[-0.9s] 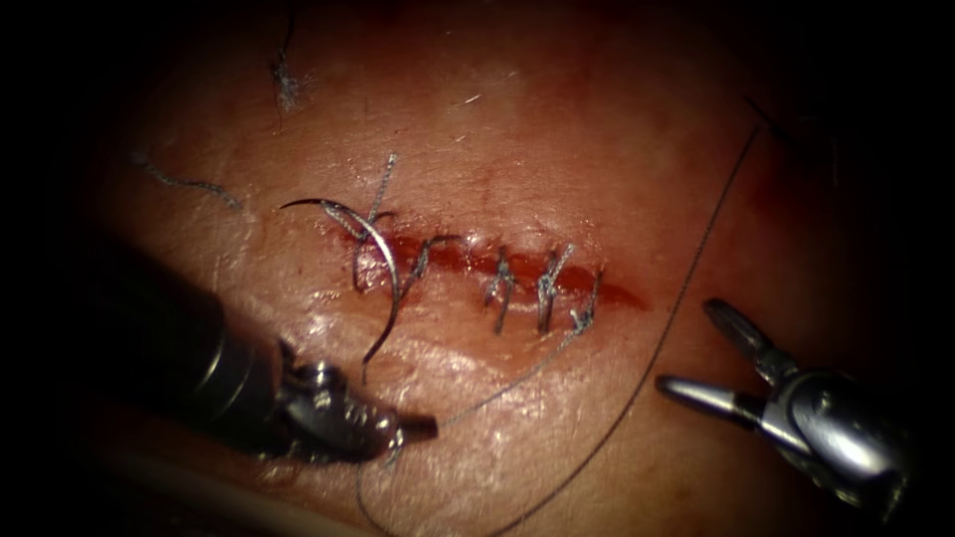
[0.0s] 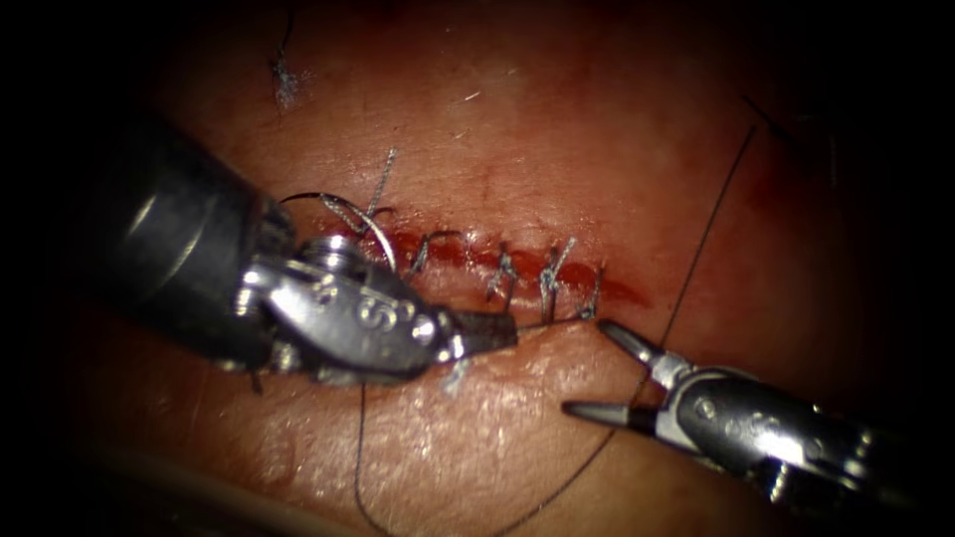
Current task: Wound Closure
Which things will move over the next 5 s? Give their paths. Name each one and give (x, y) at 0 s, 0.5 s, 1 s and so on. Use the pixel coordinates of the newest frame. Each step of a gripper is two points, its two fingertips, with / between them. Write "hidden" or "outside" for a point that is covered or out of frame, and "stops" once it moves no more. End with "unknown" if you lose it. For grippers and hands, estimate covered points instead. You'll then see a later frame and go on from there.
grey suture thread tail: (504, 339) (507, 343) (507, 345) (475, 344) (334, 337) (236, 326) (223, 272) (164, 279) (251, 301) (158, 324) (179, 303)
short grey thread scrap: (187, 180) (187, 180) (187, 180) (187, 180) (187, 180) (183, 183) (168, 194) (134, 212) (195, 175) hidden hidden
left gripper: (513, 321)/(516, 339) (522, 325)/(524, 342) (528, 331)/(528, 349) (487, 337)/(489, 355) (292, 311)/(304, 356) (154, 201)/(204, 346) (173, 184)/(219, 310) (152, 194)/(197, 313) (203, 225)/(246, 343) (116, 345)/(154, 445) (249, 225)/(293, 349)
right gripper: (600, 324)/(563, 407) (524, 258)/(500, 337) (489, 261)/(483, 334) (494, 284)/(481, 315) (642, 310)/(588, 399) (748, 304)/(692, 391) (737, 285)/(680, 371) (724, 285)/(667, 371) (722, 294)/(666, 382) (712, 301)/(654, 389) (701, 298)/(642, 388)

